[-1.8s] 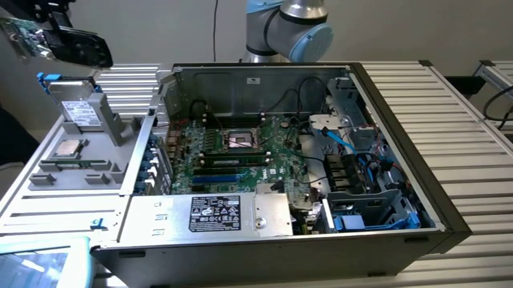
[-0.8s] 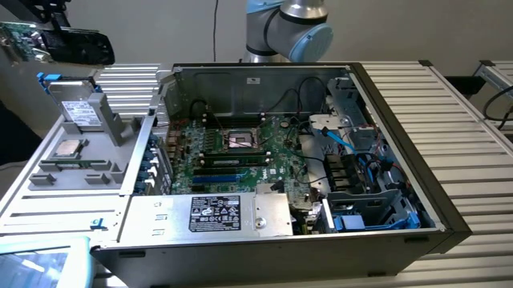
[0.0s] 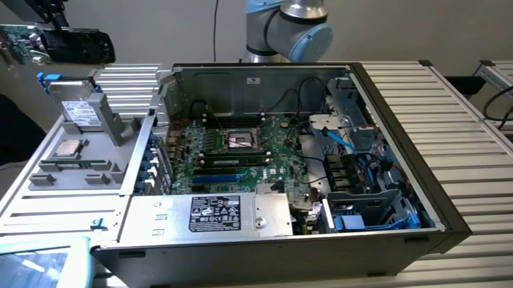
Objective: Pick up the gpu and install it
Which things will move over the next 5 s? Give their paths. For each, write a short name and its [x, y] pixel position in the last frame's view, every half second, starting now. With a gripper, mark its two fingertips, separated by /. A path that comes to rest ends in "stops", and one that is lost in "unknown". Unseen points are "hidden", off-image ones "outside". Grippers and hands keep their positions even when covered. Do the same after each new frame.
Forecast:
green graphics card with black cooler: [56, 45] [61, 45] [66, 45] [75, 46] [89, 46] [103, 46] [118, 46] [133, 46] [146, 46] [157, 48] [168, 50]
gripper: [60, 43]/[64, 40] [66, 43]/[70, 40] [71, 43]/[75, 40] [81, 43]/[84, 40] [94, 43]/[97, 40] [109, 43]/[111, 40] [124, 43]/[126, 40] [139, 43]/[141, 40] [153, 44]/[154, 41] [164, 45]/[165, 42] [175, 48]/[176, 44]

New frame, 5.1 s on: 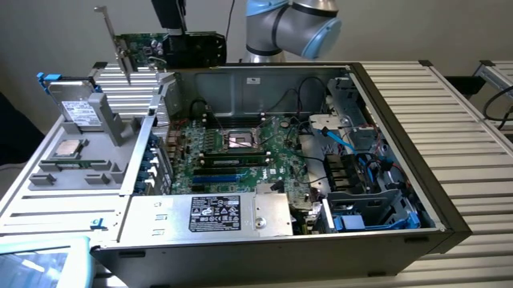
green graphics card with black cooler: [170, 50] [182, 54] [193, 60] [202, 67] [204, 72] [205, 75] [206, 77] [207, 79] [207, 81] stops
gripper: [177, 48]/[179, 45] [190, 52]/[191, 49] [201, 57]/[202, 54] [210, 64]/[211, 61] [212, 70]/[213, 66] [212, 74]/[213, 71] [213, 76]/[214, 73] [213, 79]/[214, 76] [213, 81]/[214, 78] [213, 83]/[214, 80] [213, 85]/[214, 82]

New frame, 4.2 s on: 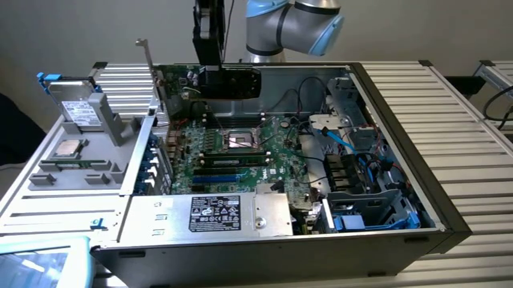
green graphics card with black cooler: [208, 82] [208, 84] [208, 86] [208, 88] [208, 92] [209, 101] [210, 108] [211, 115] [211, 120] [211, 125] [211, 131]
gripper: [213, 82]/[214, 78] [213, 84]/[214, 81] [213, 86]/[214, 83] [213, 89]/[214, 85] [213, 92]/[214, 89] [214, 103]/[215, 100] [214, 110]/[215, 107] [215, 117]/[216, 114] [215, 123]/[216, 120] [215, 128]/[216, 125] [215, 134]/[216, 131]

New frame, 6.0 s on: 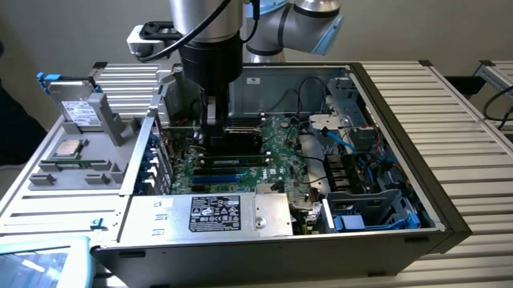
green graphics card with black cooler: [212, 141] [212, 145] [212, 150] [212, 154] [212, 155] [212, 156] [212, 157] stops
gripper: [215, 144]/[216, 141] [215, 149]/[216, 145] [216, 152]/[216, 149] [216, 156]/[216, 153] [215, 157]/[216, 153] [215, 158]/[216, 155] [215, 160]/[216, 157] stops

